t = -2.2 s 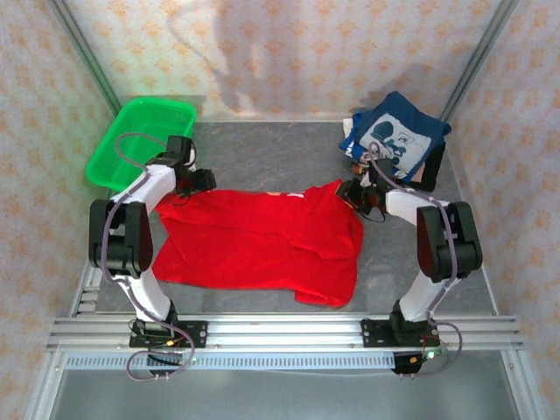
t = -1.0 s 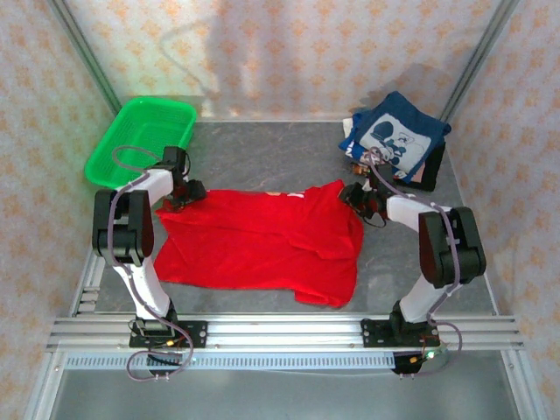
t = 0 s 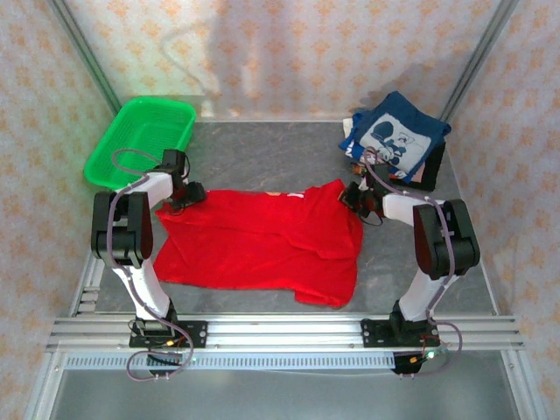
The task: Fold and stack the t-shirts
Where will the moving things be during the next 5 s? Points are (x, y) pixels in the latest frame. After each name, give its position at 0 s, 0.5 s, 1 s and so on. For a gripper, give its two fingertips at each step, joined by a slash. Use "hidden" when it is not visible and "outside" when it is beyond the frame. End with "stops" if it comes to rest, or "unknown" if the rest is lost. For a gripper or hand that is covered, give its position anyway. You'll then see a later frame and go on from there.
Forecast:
red t-shirt: (266, 242) (266, 242) (266, 242) (266, 242) (266, 242) (268, 241) (275, 236) (279, 233) stops
robot's left gripper: (187, 203)/(203, 198) (185, 203)/(201, 198) (184, 204)/(200, 199) (189, 191)/(205, 184) (191, 188)/(207, 182) (185, 198)/(200, 192) (182, 198)/(198, 193) (183, 182)/(200, 174) (170, 177)/(193, 167) (166, 249)/(190, 237) (172, 271)/(193, 258)
robot's right gripper: (338, 198)/(338, 198) (349, 197)/(349, 197) (354, 214)/(354, 214) (350, 191)/(360, 199) (343, 186)/(353, 192) (355, 187)/(355, 187) (367, 174)/(367, 174) (360, 169)/(373, 178) (356, 180)/(372, 192) (348, 262)/(365, 275) (346, 272)/(362, 285)

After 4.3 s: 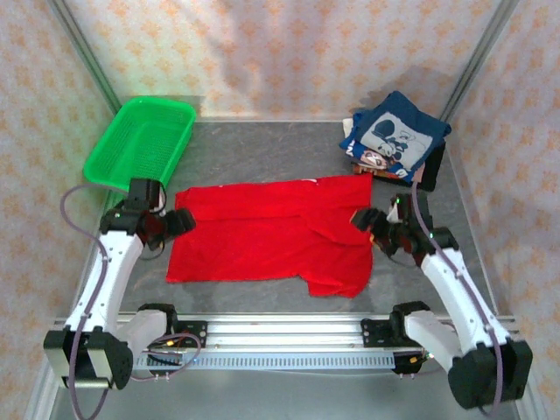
robot's left gripper: (168, 235)/(191, 224) (170, 265)/(192, 252) (173, 280)/(193, 268) (186, 265)/(187, 265) (186, 259)/(187, 258) (185, 252)/(187, 251) (174, 254)/(191, 245) stops
robot's right gripper: (350, 222)/(368, 234) (347, 273)/(364, 286) (348, 270)/(360, 280) (355, 264)/(355, 264) (348, 234)/(348, 234) (326, 205)/(329, 207) (317, 196)/(331, 205) (337, 246)/(348, 252) (346, 233)/(346, 233) (344, 244)/(350, 246) (355, 248)/(366, 254)

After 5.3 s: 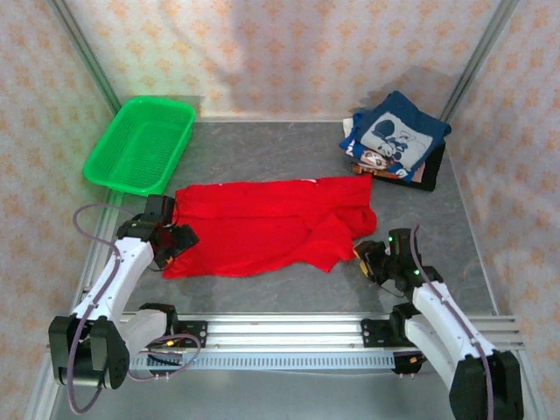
robot's left gripper: (172, 254)/(193, 241) (172, 255)/(193, 243) (173, 257)/(194, 245) (165, 257)/(186, 243) (161, 266)/(181, 251) (161, 277)/(179, 264) (171, 269)/(173, 267) (168, 263)/(169, 262) (168, 256)/(168, 256) (168, 256)/(168, 256) (167, 236)/(167, 236)
robot's right gripper: (352, 250)/(358, 261) (352, 244)/(352, 257) (349, 245)/(349, 258) (352, 243)/(352, 243) (365, 250)/(365, 250) (364, 260)/(364, 260) (365, 260)/(365, 260) (372, 258)/(372, 258) (381, 261)/(381, 261) (379, 282)/(379, 282) (377, 249)/(377, 249)

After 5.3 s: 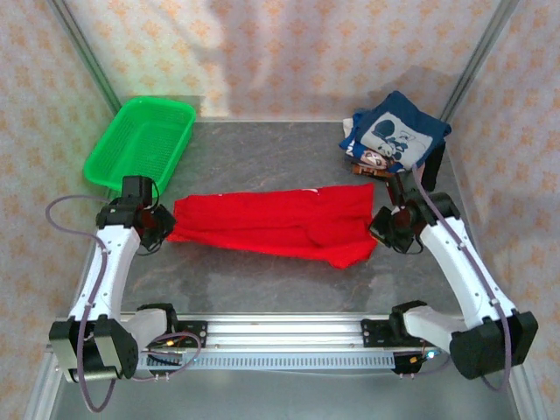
red t-shirt: (281, 223) (282, 220) (290, 235) (285, 233) (284, 233) (284, 234) (283, 234) (278, 214) stops
robot's left gripper: (168, 229)/(168, 229) (168, 223)/(168, 223) (170, 238)/(170, 238) (181, 234)/(181, 233) (187, 233)/(187, 233) (185, 236)/(186, 236) (182, 231)/(182, 231) (175, 224)/(175, 224) (179, 227)/(179, 227) (181, 233)/(181, 233) (181, 237)/(181, 237)
robot's right gripper: (373, 235)/(373, 235) (370, 222)/(370, 222) (373, 298)/(373, 298) (364, 272)/(364, 272) (350, 250)/(350, 250) (367, 237)/(380, 248) (367, 235)/(371, 237) (360, 191)/(363, 192) (359, 200)/(371, 210) (333, 236)/(342, 246) (332, 256)/(339, 262)

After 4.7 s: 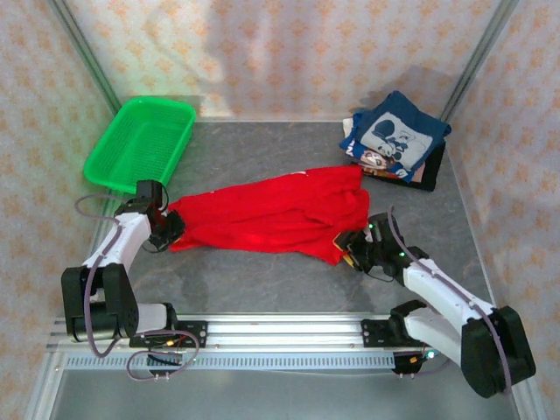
red t-shirt: (279, 214) (279, 215) (280, 216) (282, 219) (283, 219) (283, 220) (283, 220) (283, 220) (287, 222) (290, 227) (288, 228)
robot's right gripper: (332, 243)/(341, 253) (334, 258)/(335, 259) (320, 262)/(320, 262) (305, 273)/(305, 273) (319, 259)/(327, 272) (347, 276)/(353, 285) (350, 266)/(354, 274) (347, 258)/(349, 261) (363, 253)/(363, 253) (372, 272)/(372, 272) (359, 234)/(359, 234)

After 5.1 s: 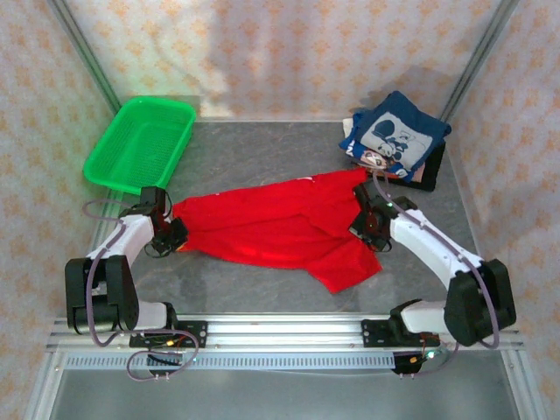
red t-shirt: (288, 228) (288, 228) (288, 228) (288, 228) (288, 228) (288, 227) (284, 220) (279, 216) (276, 214) (272, 214) (269, 213)
robot's left gripper: (184, 241)/(184, 241) (184, 241)/(184, 240) (183, 239)/(183, 239) (183, 239)/(183, 239) (182, 239)/(182, 239) (179, 234)/(179, 234) (176, 240)/(176, 239) (168, 239)/(169, 239) (167, 242)/(167, 242) (165, 236)/(165, 236) (165, 226)/(165, 226)
robot's right gripper: (359, 236)/(359, 236) (356, 215)/(373, 223) (370, 269)/(379, 275) (369, 270)/(376, 275) (373, 270)/(373, 270) (379, 267)/(379, 267) (387, 249)/(387, 249) (376, 211)/(376, 211) (368, 201)/(368, 201) (361, 185)/(361, 185) (356, 181)/(356, 181)

